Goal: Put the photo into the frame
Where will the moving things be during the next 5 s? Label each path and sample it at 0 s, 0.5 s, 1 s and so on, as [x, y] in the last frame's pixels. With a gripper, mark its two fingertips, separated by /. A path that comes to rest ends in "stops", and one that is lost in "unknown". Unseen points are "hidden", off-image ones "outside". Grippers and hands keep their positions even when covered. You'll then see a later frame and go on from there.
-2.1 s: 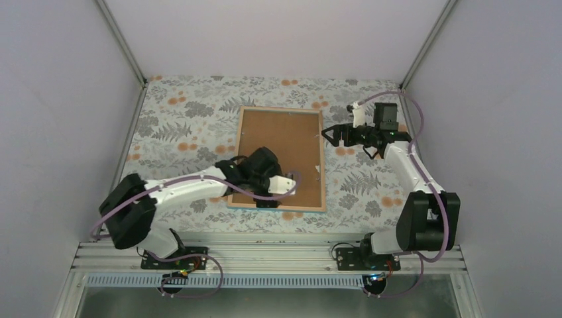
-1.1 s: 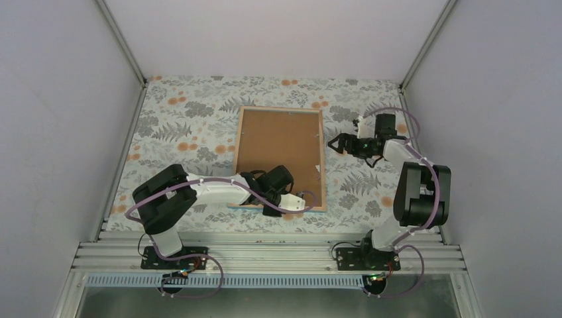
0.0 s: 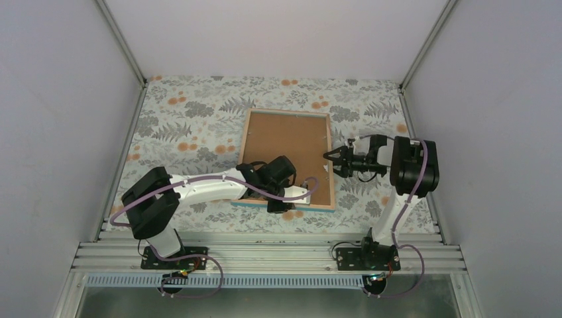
blue picture frame with flower photo: [286, 157] [291, 162] [293, 158] [304, 129] [310, 106] [308, 96] [302, 93] [298, 99] [294, 106] [291, 111] [291, 112]
robot's left gripper: [295, 204]/[294, 207] [296, 209]/[295, 213] [295, 207]/[295, 211] [280, 150]/[284, 172] [231, 103]/[251, 123] [205, 94]/[229, 106] [198, 86]/[222, 102] [206, 71]/[233, 96] [212, 61]/[239, 86] [223, 59]/[242, 77] [229, 62]/[238, 73]
robot's right gripper: [324, 156]/[326, 165] [320, 157]/[320, 164] [322, 155]/[322, 158] [328, 135]/[330, 137] [345, 90]/[348, 90] [335, 83]/[339, 80] [312, 94]/[315, 89] [299, 105]/[302, 100] [297, 109]/[300, 104] stops

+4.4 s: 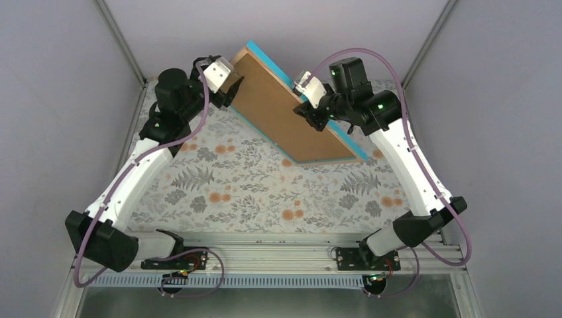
blue picture frame with flower photo: [292, 111] [291, 112] [291, 113] [291, 114] [291, 112] [291, 110] [291, 116] [291, 125] [285, 134] [281, 147] [281, 148]
robot's left gripper: [220, 58]/[243, 78] [228, 63]/[238, 73] [231, 64]/[235, 69] [230, 63]/[237, 72] [231, 63]/[241, 76] [209, 61]/[234, 89] [170, 61]/[203, 80] [150, 56]/[185, 68] [152, 59]/[186, 70] [157, 69]/[189, 80] [160, 73]/[191, 84]
robot's right gripper: [295, 110]/[298, 106] [296, 112]/[299, 108] [297, 114]/[300, 110] [297, 116]/[300, 112] [296, 116]/[300, 112] [298, 112]/[301, 108] [305, 104]/[308, 99] [291, 124]/[292, 119] [277, 154]/[279, 143] [271, 188]/[273, 165] [256, 188]/[261, 161]

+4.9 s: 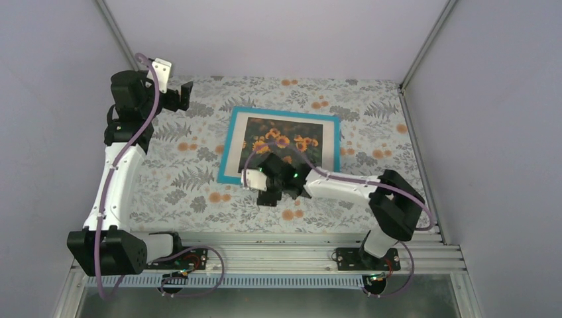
robot's left gripper: [160, 72]/[191, 83] [172, 86]/[200, 100] [198, 119]/[219, 135] [217, 144]/[233, 165] [228, 148]/[240, 169] [248, 109]/[264, 124] [259, 99]/[275, 109] [256, 109]/[271, 119] [237, 125]/[251, 136] [228, 154]/[242, 168] [228, 172]/[240, 189]
robot's right gripper: [258, 197]/[262, 169] [280, 154]/[292, 131] [304, 133]/[318, 119] [308, 126]/[323, 115] [308, 121]/[323, 112] [308, 169]/[316, 154] [303, 216]/[305, 196] [298, 216]/[301, 198] [304, 198]/[311, 185] [310, 178]/[321, 171] [313, 177]/[323, 170]

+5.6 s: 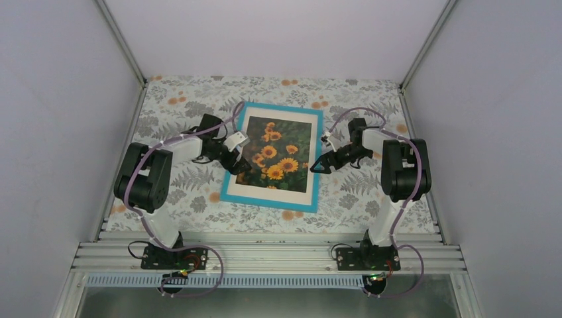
robot's left gripper: [239, 154]/[251, 169] [230, 156]/[243, 169] [230, 153]/[244, 165] [229, 167]/[242, 180] [227, 166]/[241, 179] [225, 163]/[238, 176] [224, 160]/[238, 173] [225, 159]/[240, 171] [226, 157]/[240, 169] [206, 120]/[224, 133] [159, 108]/[184, 115]
robot's right gripper: [311, 171]/[322, 164] [311, 171]/[322, 164] [311, 171]/[322, 164] [312, 174]/[322, 166] [313, 178]/[322, 167] [313, 181]/[323, 170] [314, 183]/[323, 172] [314, 186]/[323, 174] [314, 188]/[322, 176] [325, 162]/[338, 151] [348, 128]/[365, 122]

